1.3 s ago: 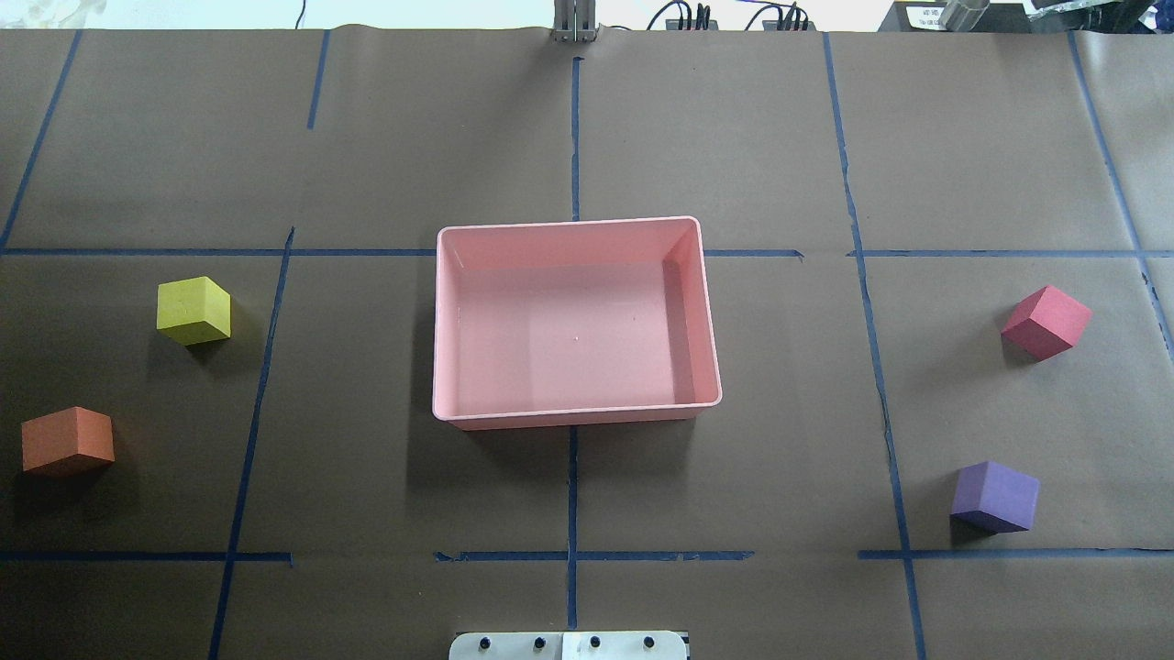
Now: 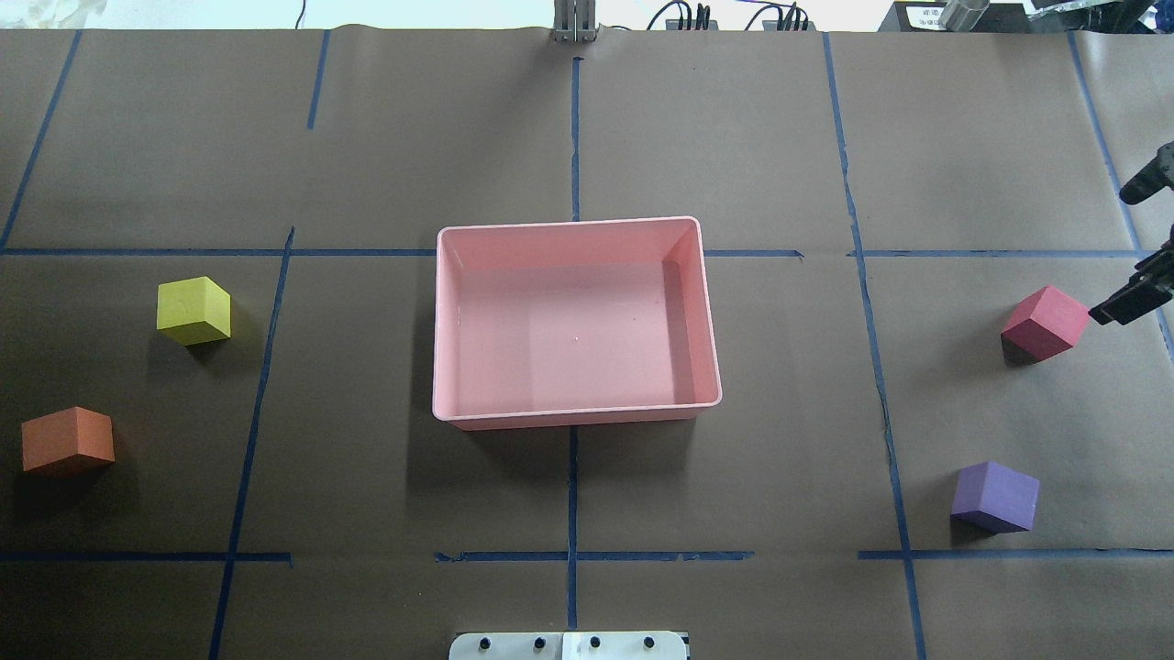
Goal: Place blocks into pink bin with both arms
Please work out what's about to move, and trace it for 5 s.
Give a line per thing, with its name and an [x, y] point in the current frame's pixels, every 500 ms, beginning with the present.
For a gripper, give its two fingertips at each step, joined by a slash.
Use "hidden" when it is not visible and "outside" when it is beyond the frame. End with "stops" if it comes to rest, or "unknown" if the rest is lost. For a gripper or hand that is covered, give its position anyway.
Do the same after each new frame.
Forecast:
red block: [1046, 323] [1046, 323] [1046, 323] [1046, 323] [1031, 325] [992, 290] [822, 273] [677, 323] [629, 330] stops
robot's right gripper: [1097, 317]/[1140, 275] [1053, 327]/[1092, 283] [1041, 339]/[1079, 296] [1024, 352]/[1059, 309] [1010, 337]/[1038, 305] [960, 293]/[992, 271] [799, 270]/[844, 262] [655, 311]/[705, 314] [625, 321]/[701, 328] [674, 287]/[752, 287] [842, 222]/[913, 202]

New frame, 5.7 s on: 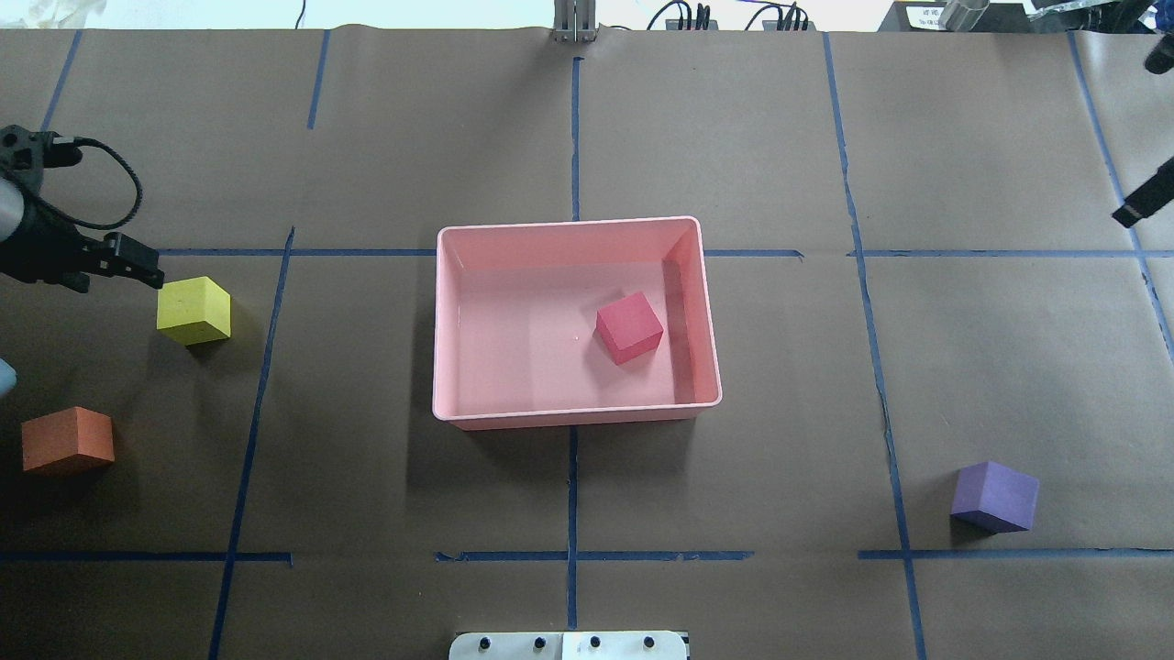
yellow block: [193, 310] [193, 310] [193, 310] [189, 312] [212, 285] [297, 245] [424, 250] [487, 274] [519, 307] [550, 341] [550, 341]
robot's left gripper: [89, 286]/[158, 282] [141, 312]/[210, 305] [152, 324]/[220, 319] [157, 325]/[218, 320] [192, 302]/[235, 300] [275, 234]/[320, 231] [399, 235]/[448, 227] [483, 299]/[532, 292] [470, 308]/[545, 300] [467, 308]/[542, 301] [461, 310]/[535, 302]
robot's right gripper: [1124, 222]/outside outside outside outside outside outside outside outside [1149, 340]/outside [1050, 395]/[1127, 400] [968, 451]/[1043, 468]

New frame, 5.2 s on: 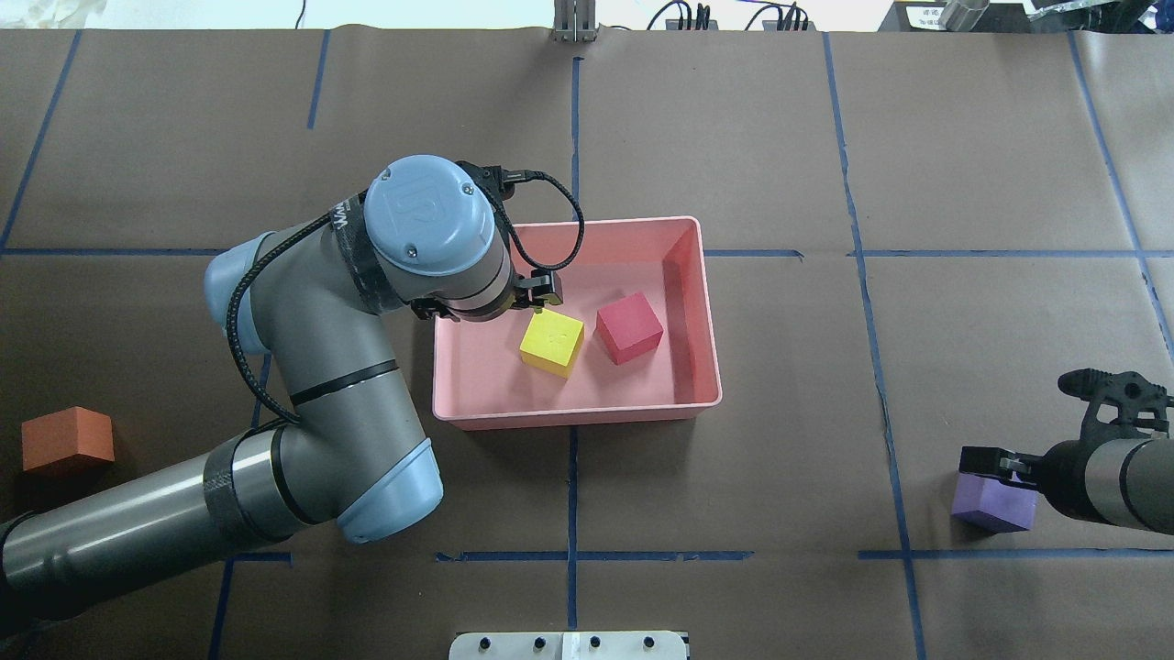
purple block: [994, 497] [994, 497] [996, 497] [998, 497] [969, 480] [891, 444] [764, 389] [699, 362] [667, 369] [635, 376] [635, 376]
robot's left gripper: [460, 311]/[534, 303] [460, 310]/[534, 303] [458, 311]/[532, 304] [454, 313]/[528, 306] [454, 313]/[527, 306] [423, 298]/[498, 300] [318, 255]/[389, 273] [264, 248]/[332, 271] [231, 244]/[298, 269] [169, 241]/[236, 268] [31, 283]/[104, 305]
robot's right gripper: [965, 464]/[1040, 482] [974, 488]/[1049, 506] [969, 503]/[1040, 517] [965, 505]/[1031, 517] [952, 501]/[1001, 509] [861, 459]/[911, 462] [729, 407]/[781, 406] [655, 370]/[708, 368] [600, 347]/[654, 342] [567, 334]/[644, 329] [632, 291]/[711, 281]

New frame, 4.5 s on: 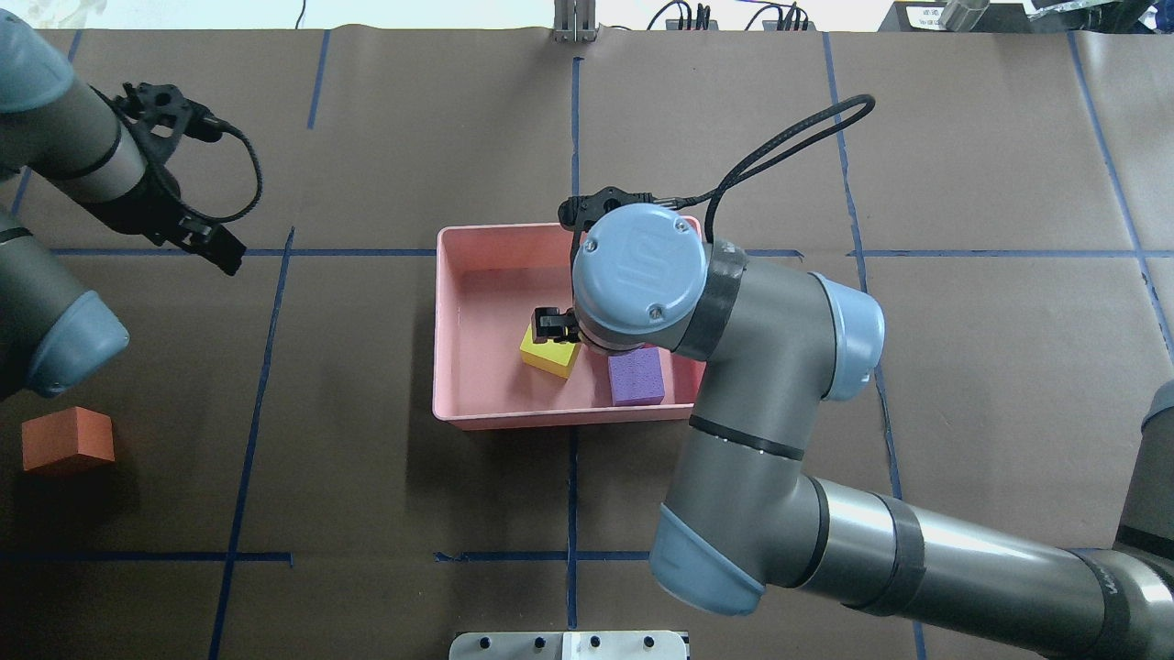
orange block: [68, 442] [68, 442] [68, 442] [68, 442] [67, 442] [64, 442] [79, 434] [154, 380] [284, 315] [414, 304] [494, 312]
robot's left gripper: [169, 241]/[236, 268] [31, 283]/[104, 305] outside/[43, 347] outside/[74, 396] [17, 449]/[94, 432] [35, 454]/[103, 440] [67, 441]/[115, 432] [141, 387]/[186, 379] [269, 312]/[318, 303] [412, 299]/[465, 289] [430, 297]/[506, 284]
robot's right gripper: [567, 334]/[644, 329] [632, 291]/[711, 281] [785, 238]/[862, 214] [941, 211]/[1011, 175] [1000, 219]/[1066, 179] [1009, 226]/[1075, 185] [1018, 233]/[1084, 193] [1100, 250]/[1162, 209] outside outside outside

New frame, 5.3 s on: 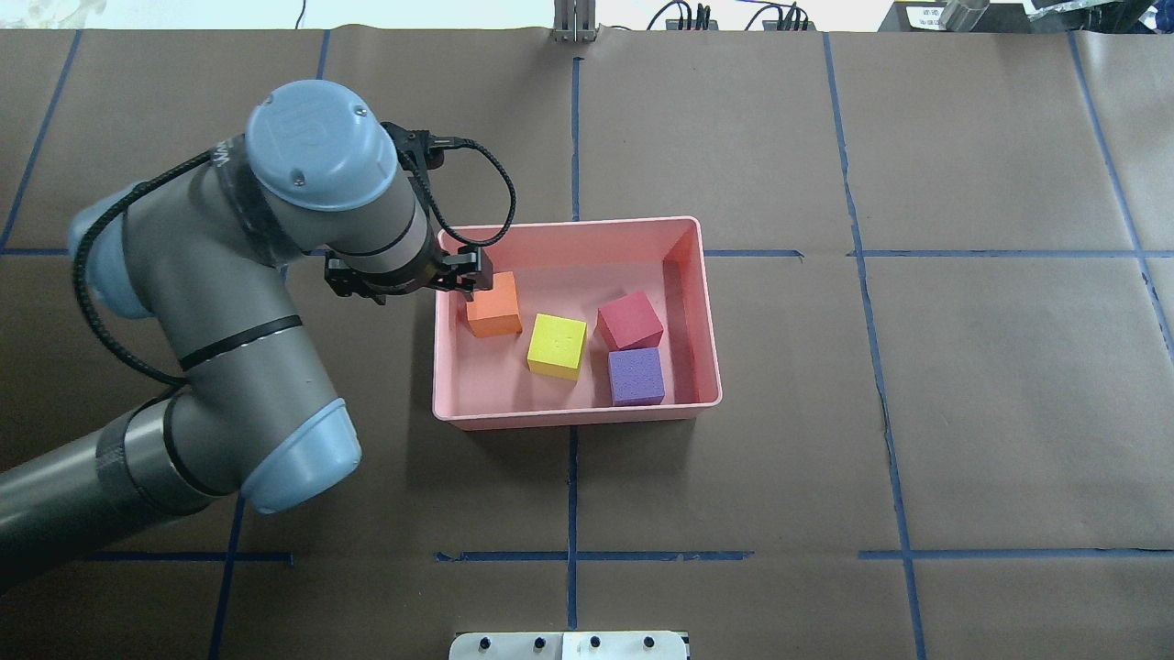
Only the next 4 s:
robot's left gripper: [381, 292]/[461, 289] [199, 235]/[278, 252] outside outside outside stops

